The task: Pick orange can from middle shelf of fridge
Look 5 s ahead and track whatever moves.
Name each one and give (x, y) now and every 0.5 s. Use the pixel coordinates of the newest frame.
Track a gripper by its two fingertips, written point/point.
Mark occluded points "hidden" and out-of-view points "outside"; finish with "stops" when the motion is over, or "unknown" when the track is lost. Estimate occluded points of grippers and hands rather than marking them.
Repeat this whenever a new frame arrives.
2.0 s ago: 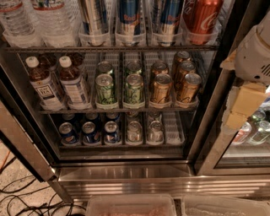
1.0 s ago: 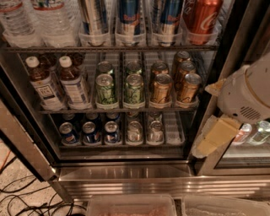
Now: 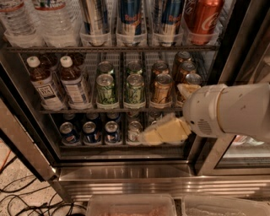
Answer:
robot gripper: (141, 139)/(178, 86) (136, 143)/(179, 93) (132, 147)/(179, 100) (148, 125)/(201, 99) (171, 105)/(225, 89) (189, 91)/(241, 81) (189, 92)/(242, 82) (183, 103)/(243, 94) (158, 123)/(221, 108) (134, 137)/(194, 113) (127, 145)/(185, 117)

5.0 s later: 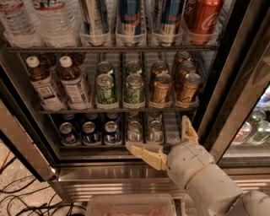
robot gripper: (127, 145)/(185, 117) (125, 146)/(184, 120) (120, 145)/(180, 120) (121, 132)/(181, 113) (128, 119)/(188, 108) (130, 119)/(190, 110) (140, 116)/(201, 112) (143, 117)/(203, 115) (145, 115)/(203, 113) (146, 111)/(204, 110) (151, 106)/(210, 106)

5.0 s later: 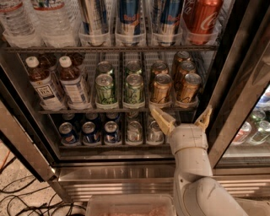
robot gripper: (151, 106)/(210, 106) (156, 104)/(204, 104) (168, 103)/(193, 102) (178, 101)/(184, 101) (175, 101)/(187, 101) (163, 102)/(198, 101) (167, 100)/(197, 99) (168, 99)/(198, 99) (173, 97)/(202, 99) (175, 94)/(205, 97) (174, 91)/(203, 92)

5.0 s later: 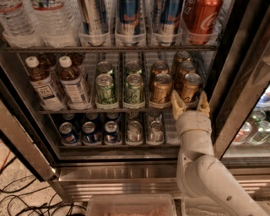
orange can: (189, 89) (189, 89) (189, 89) (188, 88) (188, 88) (189, 86) (192, 83) (194, 85) (198, 92) (200, 97) (195, 98)
robot gripper: (174, 91)/(203, 92) (174, 88)/(203, 88) (175, 83)/(203, 85) (176, 82)/(202, 84) (177, 82)/(202, 83) (178, 81)/(203, 81) (180, 77)/(208, 76) (181, 81)/(211, 75) (185, 89)/(214, 81) (187, 95)/(215, 84) (182, 96)/(209, 85)

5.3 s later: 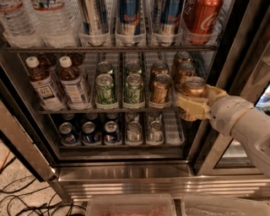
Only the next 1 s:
orange can: (192, 99) (186, 100) (179, 101)
robot gripper: (178, 97)/(205, 86) (172, 99)/(199, 86) (167, 102)/(192, 86)

